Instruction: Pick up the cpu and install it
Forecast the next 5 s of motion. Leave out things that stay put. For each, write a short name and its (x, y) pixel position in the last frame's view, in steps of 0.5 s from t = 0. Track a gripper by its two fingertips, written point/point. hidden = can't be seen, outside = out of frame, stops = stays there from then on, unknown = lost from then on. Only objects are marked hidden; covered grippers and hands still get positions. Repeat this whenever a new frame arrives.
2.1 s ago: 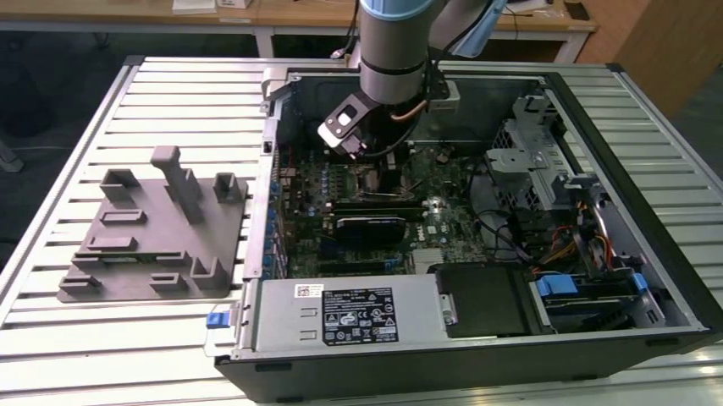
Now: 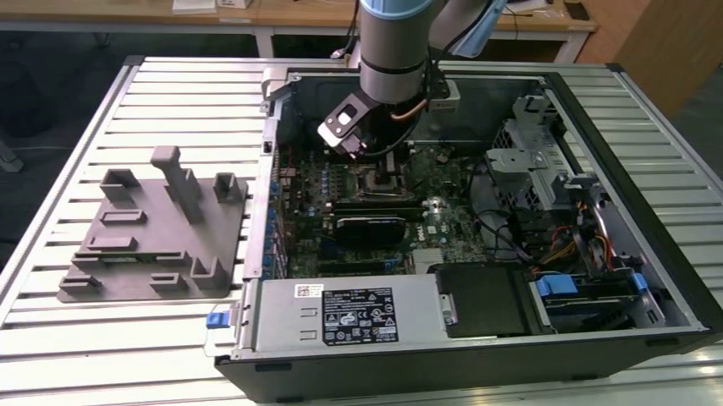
gripper: (381, 185)/(381, 185) (381, 186)/(381, 185) (381, 186)/(381, 185) (381, 185)/(381, 184) (382, 181)/(382, 181) (383, 175)/(382, 175) (384, 169)/(384, 169) stops

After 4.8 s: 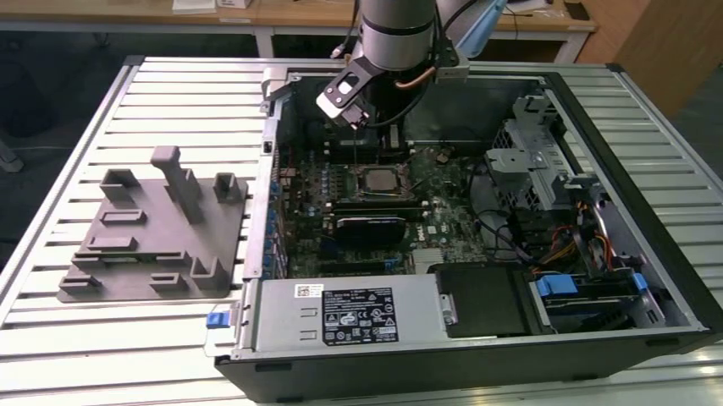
gripper: (384, 167)/(384, 166) (384, 167)/(384, 166) (384, 165)/(384, 165) (385, 162)/(385, 162) (385, 160)/(385, 159) (386, 160)/(386, 159) (390, 159)/(390, 159) (398, 159)/(398, 159) (405, 159)/(405, 159) (415, 159)/(415, 159) (424, 159)/(424, 159)

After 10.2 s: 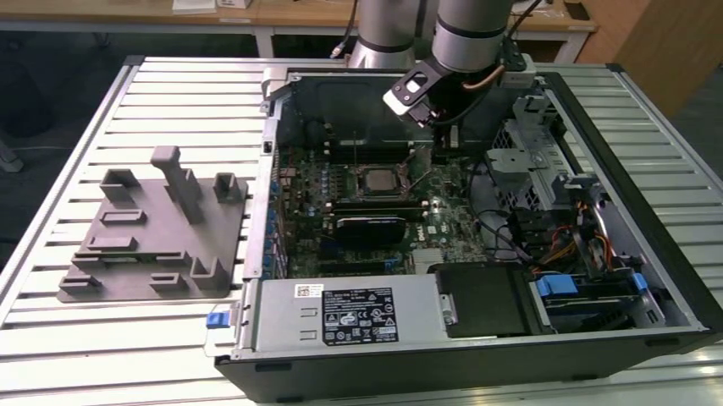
metal CPU socket load plate: (419, 176) (415, 175) (411, 173) (407, 172) (403, 171) (396, 173) (387, 177) (382, 179) stops
gripper: (435, 167)/(435, 166) (431, 166)/(431, 166) (426, 166)/(425, 166) (420, 166)/(420, 165) (413, 165)/(413, 165) (409, 165)/(409, 165) (409, 165)/(409, 165) (404, 166)/(404, 166) (403, 166)/(403, 166) (400, 169)/(400, 169) (398, 172)/(398, 171)

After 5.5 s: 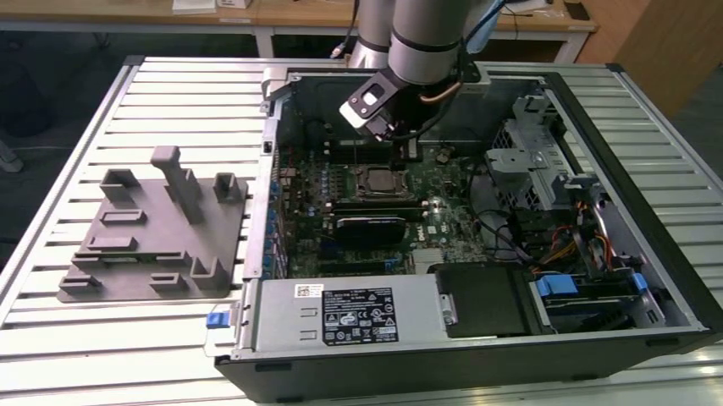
gripper: (396, 173)/(396, 173) (390, 175)/(390, 174) (385, 176)/(385, 176) stops

